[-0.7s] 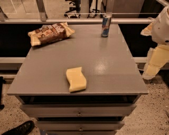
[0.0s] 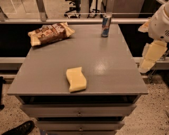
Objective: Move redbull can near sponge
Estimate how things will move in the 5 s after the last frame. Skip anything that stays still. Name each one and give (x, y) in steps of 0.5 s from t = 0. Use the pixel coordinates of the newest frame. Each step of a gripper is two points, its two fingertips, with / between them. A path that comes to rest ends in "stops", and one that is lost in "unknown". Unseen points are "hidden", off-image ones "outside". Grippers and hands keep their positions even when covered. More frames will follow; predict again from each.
Red Bull can: (106, 26) (106, 26) (106, 26) (106, 26) (106, 26) (106, 26) (106, 26) (106, 26) (105, 27) (103, 27) (102, 29)
robot gripper: (142, 71)/(139, 30) (128, 54)/(132, 22) (122, 48)/(129, 19) (120, 47)/(127, 19) (114, 42)/(125, 18) (106, 35)/(120, 17) (101, 30)/(112, 17) (99, 28)/(106, 19) (99, 26)/(103, 20) (97, 26)/(100, 22) (96, 27)/(99, 23)

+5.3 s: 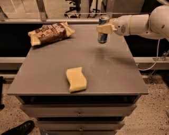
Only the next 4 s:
Red Bull can: (103, 30) (106, 35) (104, 43) (101, 52) (98, 61) (95, 62) (95, 63) stops
robot gripper: (97, 29)/(100, 23) (100, 35)/(102, 28) (98, 43)/(100, 35) (95, 52)/(96, 44) (91, 62)/(93, 53) (88, 63)/(90, 54) (89, 68)/(90, 54) (93, 74)/(92, 52) (103, 79)/(98, 46)

